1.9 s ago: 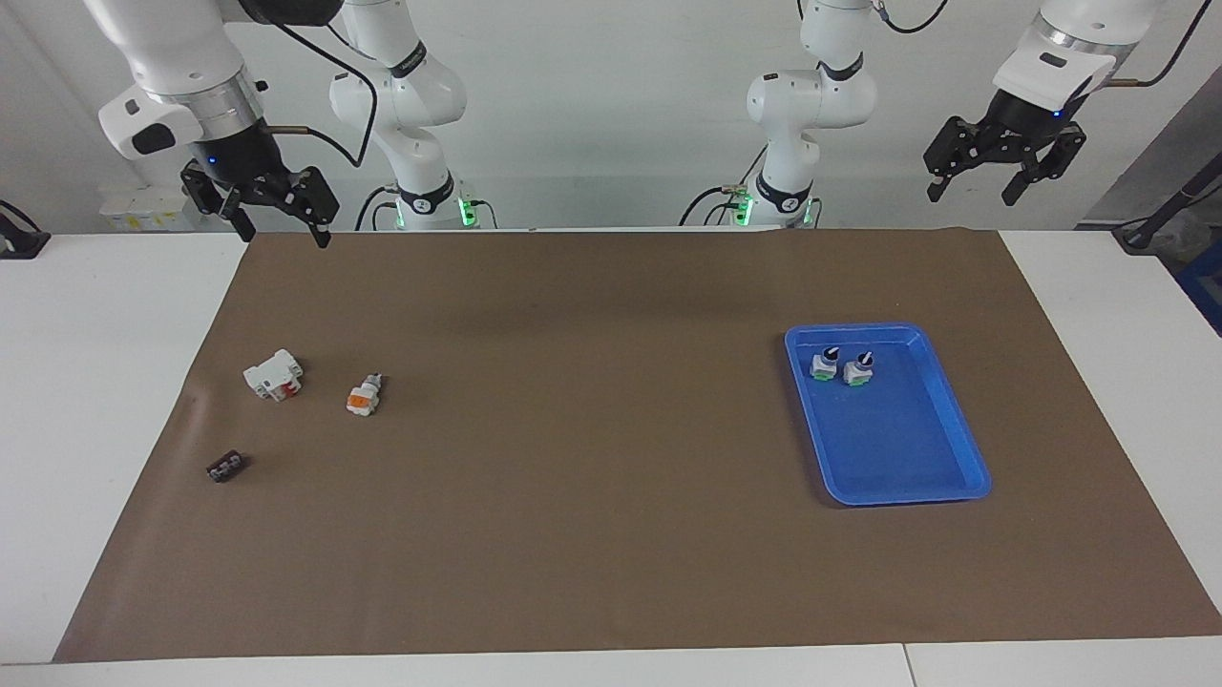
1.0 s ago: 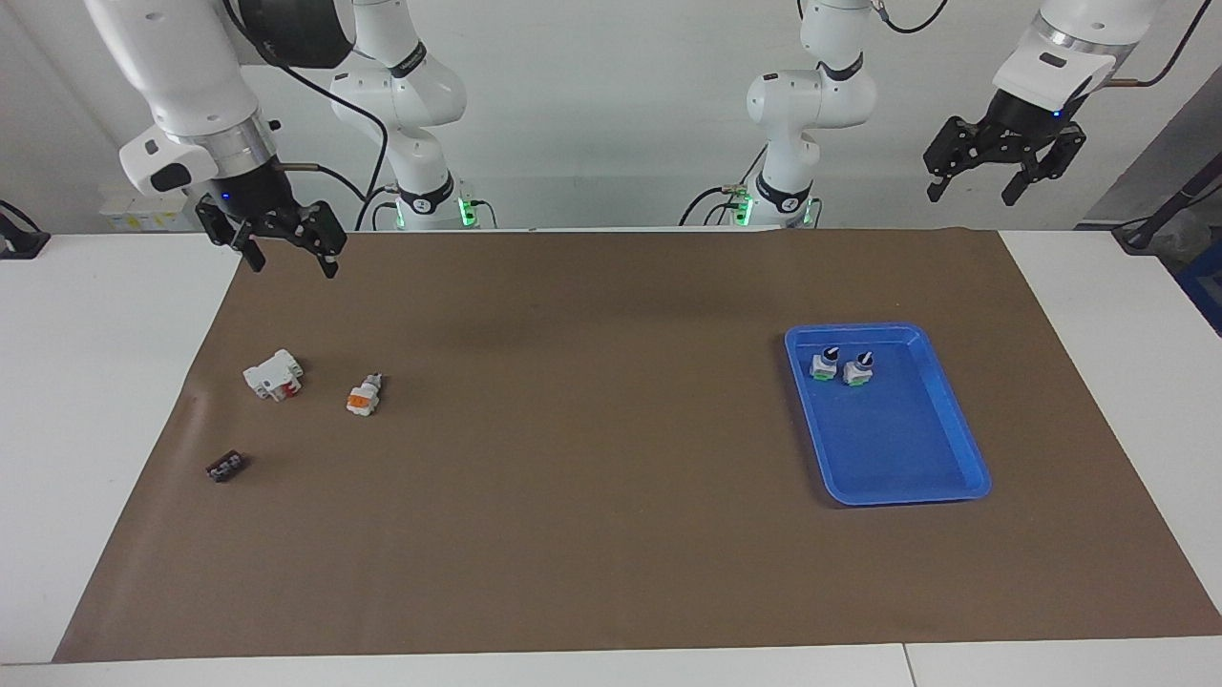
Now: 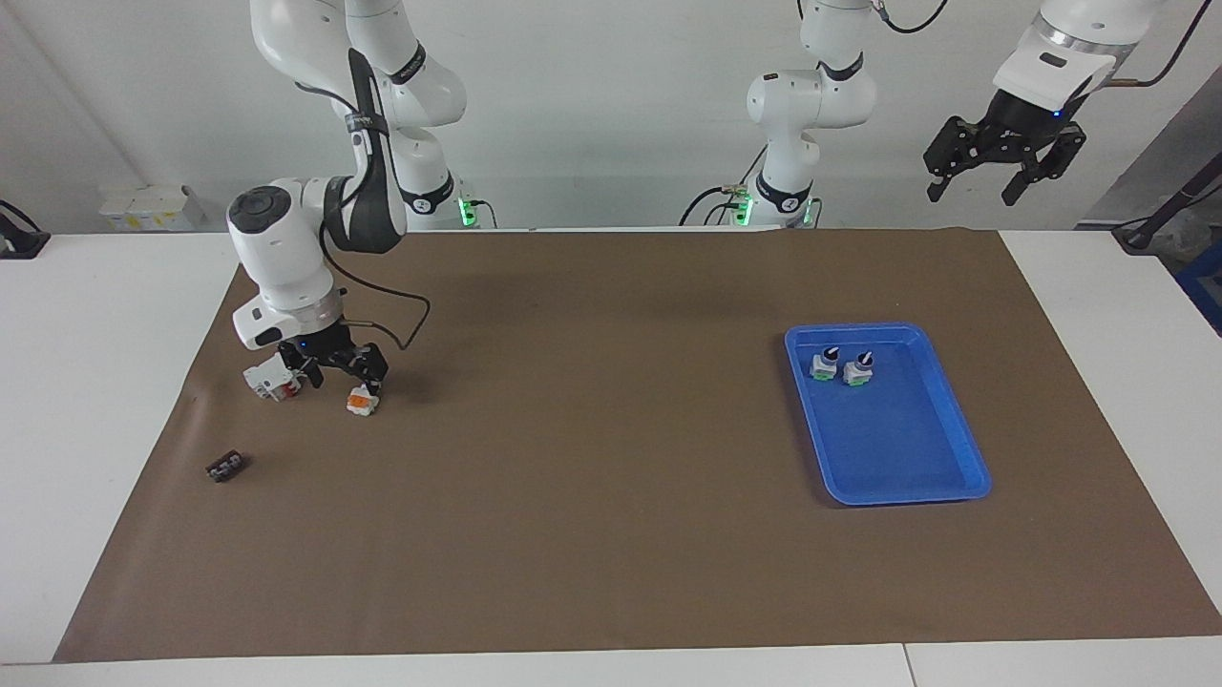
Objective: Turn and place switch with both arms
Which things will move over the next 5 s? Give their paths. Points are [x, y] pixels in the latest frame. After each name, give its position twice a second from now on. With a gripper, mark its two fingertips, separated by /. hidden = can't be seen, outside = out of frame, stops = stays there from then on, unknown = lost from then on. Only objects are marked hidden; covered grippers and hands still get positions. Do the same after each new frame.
small white rotary switch with orange tab: [365, 395] [365, 395] [365, 395] [417, 377] [513, 331] [585, 280] [664, 248] [707, 239] [719, 239] stops
robot's left gripper: [937, 196]/[1007, 199] [937, 196]/[1007, 199] [937, 196]/[1007, 199] [937, 196]/[1007, 199] [935, 194]/[1005, 197] [927, 194]/[996, 197] [866, 197]/[921, 203] [775, 185]/[813, 202] [743, 179]/[776, 202] [722, 186]/[749, 208] [731, 194]/[754, 213]
robot's right gripper: [322, 385]/[374, 392] [334, 399]/[382, 408] [352, 407]/[375, 412] [396, 389]/[413, 398] [504, 337]/[517, 350] [584, 283]/[591, 301] [663, 248]/[668, 269] [710, 241]/[714, 261] [714, 244]/[717, 263] stops

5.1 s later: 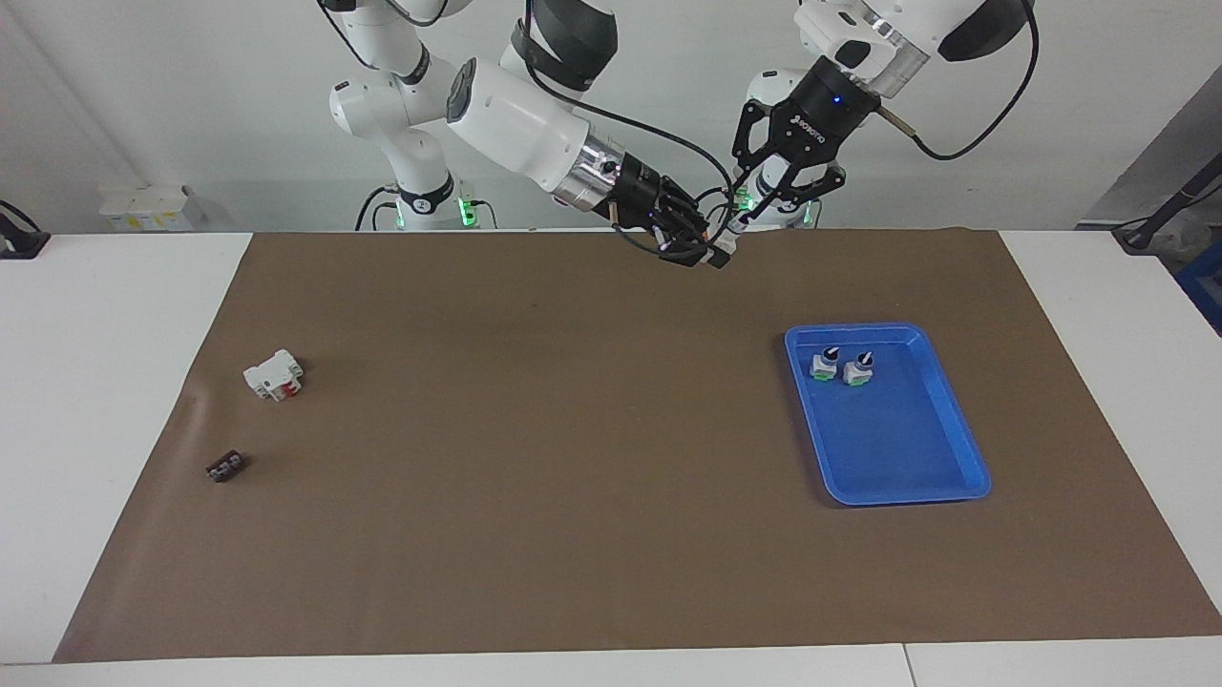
small white rotary switch with orange tab: [724, 239] [726, 240] [727, 239] [727, 238] [727, 237] [724, 235] [718, 233] [716, 233] [716, 233] [711, 229] [696, 217]
robot's left gripper: [731, 196]/[754, 214] [734, 204]/[756, 221] [738, 211]/[756, 225] [743, 215]/[749, 220] [743, 216]/[749, 219] [743, 216]/[747, 217] [740, 213]/[742, 211] [740, 212]/[740, 208] [740, 213]/[738, 208] [740, 213]/[738, 208] [716, 202]/[715, 197]

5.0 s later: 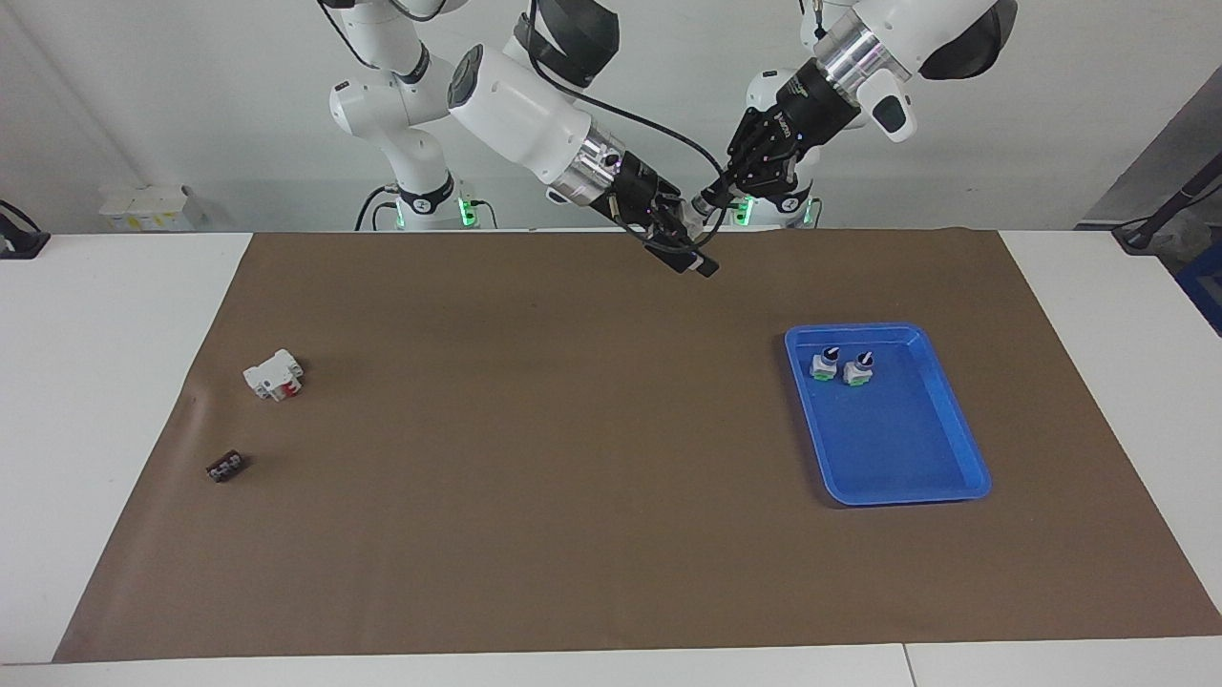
small white rotary switch with orange tab: [695, 216] [714, 244] [782, 293] [828, 340] [844, 376] [845, 395] stops
robot's left gripper: [717, 203]/[715, 198] [745, 227]/[743, 223] [803, 275]/[802, 271] [853, 321]/[856, 319] [859, 380]/[864, 380] [853, 381]/[859, 382] [843, 354]/[889, 359] [855, 284]/[918, 296] [853, 259]/[916, 276] [890, 236]/[958, 252] [907, 230]/[979, 248]
robot's right gripper: [703, 230]/[713, 270] [674, 234]/[689, 270] [551, 276]/[578, 300] [408, 307]/[463, 321] [305, 264]/[368, 272] [278, 225]/[344, 233] [281, 223]/[347, 231] [272, 232]/[338, 239] stops

